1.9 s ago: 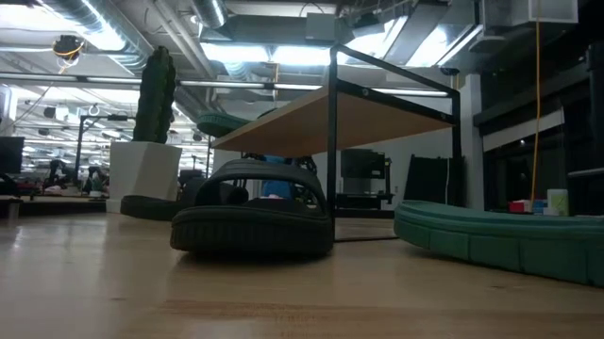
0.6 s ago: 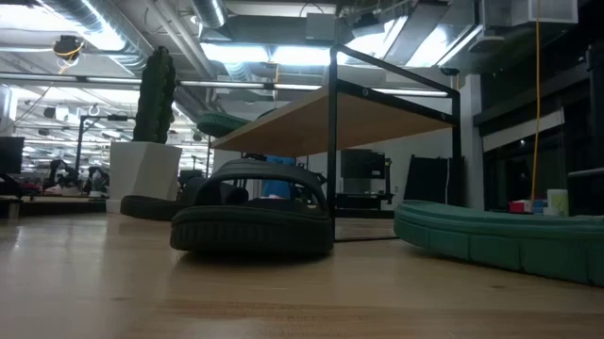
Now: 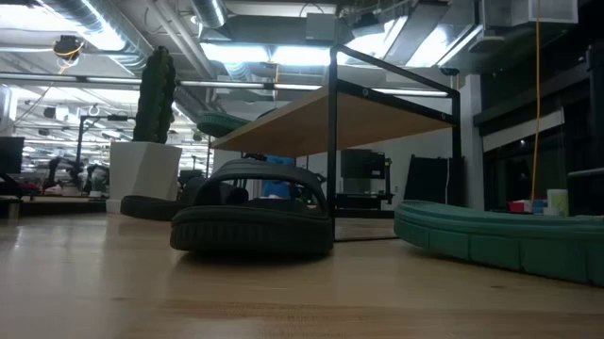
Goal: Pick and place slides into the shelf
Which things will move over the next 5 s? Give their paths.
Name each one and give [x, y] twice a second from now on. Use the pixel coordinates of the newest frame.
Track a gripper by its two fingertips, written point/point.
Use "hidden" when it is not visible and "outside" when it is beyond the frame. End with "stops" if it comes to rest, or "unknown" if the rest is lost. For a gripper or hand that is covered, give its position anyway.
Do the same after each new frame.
green slide sandal: [538, 239] [538, 240] [536, 213] [534, 185] [518, 159] [434, 97] [340, 42] [282, 15] [267, 24] [326, 119] [373, 196]

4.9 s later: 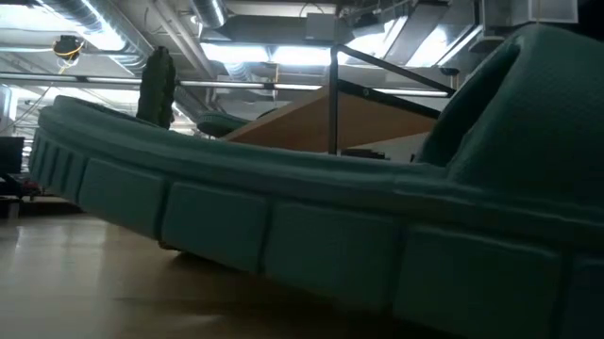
green slide sandal: [373, 196] [373, 196] [373, 196] [373, 196] [373, 196] [373, 196] [373, 196] [373, 196] [367, 232] [366, 247] [368, 246]
robot's left gripper: outside outside outside outside outside outside outside outside/[375, 17] [413, 33]/[389, 62] [427, 26]/[405, 54] outside/[399, 26]

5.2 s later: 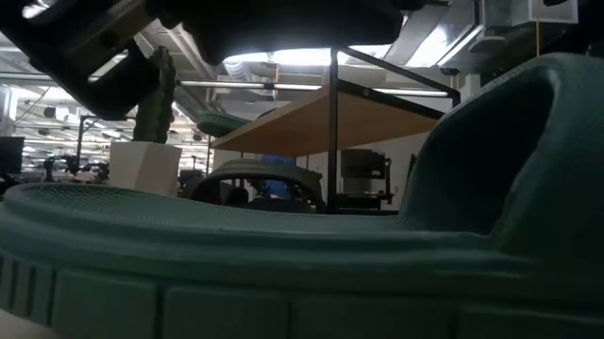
robot's left gripper: [423, 2]/[401, 31] [422, 7]/[401, 35] [423, 9]/[402, 37] [430, 5]/[395, 51] outside outside/[424, 15] outside/[427, 11] [420, 54]/[370, 96] [500, 52]/[446, 114] [504, 83]/[452, 142] [484, 99]/[434, 157]

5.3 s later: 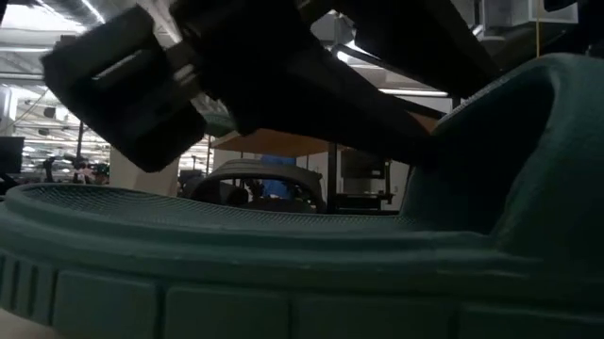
green slide sandal: [369, 247] [369, 247] [369, 247] [380, 242] [376, 177] [382, 43] [394, 5] [374, 19] [346, 38] [318, 57] [305, 74]
robot's left gripper: [494, 96]/[440, 154] [511, 83]/[465, 132] [504, 93]/[468, 130] [486, 112]/[484, 114] [511, 78]/[511, 78] outside outside outside [336, 8]/[336, 8] [330, 33]/[330, 33] [321, 50]/[321, 50]
robot's right gripper: outside outside outside outside outside outside outside outside outside [536, 2]/[536, 3] [536, 5]/[536, 5]

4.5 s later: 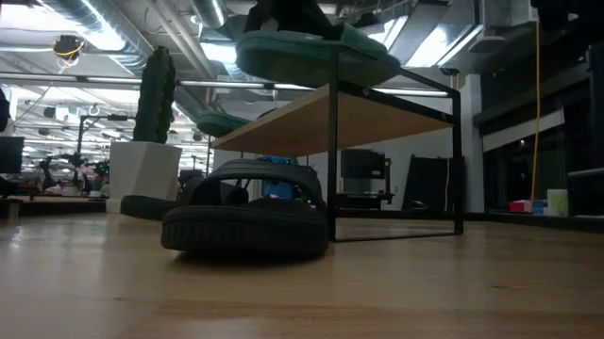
green slide sandal: [318, 57] [305, 74] [292, 91] [277, 104] [270, 109] stops
robot's left gripper: [330, 33]/[330, 33] [321, 50]/[321, 50] [315, 67]/[315, 67] [307, 94]/[307, 94] [300, 99]/[300, 99] [298, 101]/[298, 101] [296, 102]/[296, 102] [296, 102]/[296, 102] [297, 101]/[294, 104] [298, 98]/[295, 100] [301, 60]/[299, 62]
robot's right gripper: [536, 2]/[536, 3] [536, 5]/[536, 5] [536, 5]/[536, 6] [536, 6]/[535, 6] [515, 13]/[514, 14] [504, 19]/[504, 19] stops

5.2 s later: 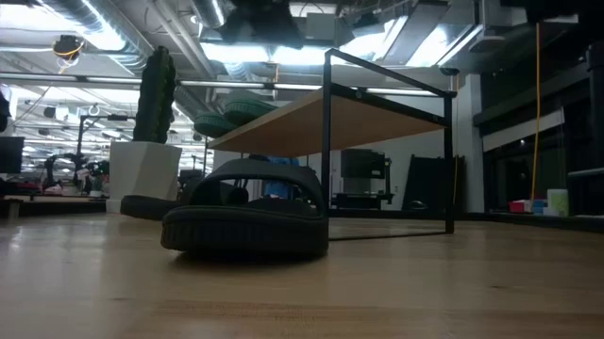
green slide sandal: [270, 109] [270, 109] [270, 109] [270, 109] [270, 109] [270, 109] [270, 109] [268, 109] [265, 110] [261, 110] [258, 113]
wooden shelf with black frame: [331, 138] [331, 138] [331, 138] [331, 138] [331, 138] [331, 138] [331, 138] [329, 138] [324, 138] [319, 138] [318, 138]
robot's left gripper: [303, 45]/[301, 47] [302, 28]/[300, 29] [294, 44]/[293, 44] [239, 49]/[238, 49] [227, 48]/[226, 47] [225, 53]/[225, 53] stops
robot's right gripper: outside outside outside outside [339, 61]/[339, 61] [309, 99]/[309, 99] [302, 114]/[302, 114] [303, 116]/[303, 116] [292, 129]/[292, 129] [289, 124]/[289, 124] [285, 120]/[285, 120]

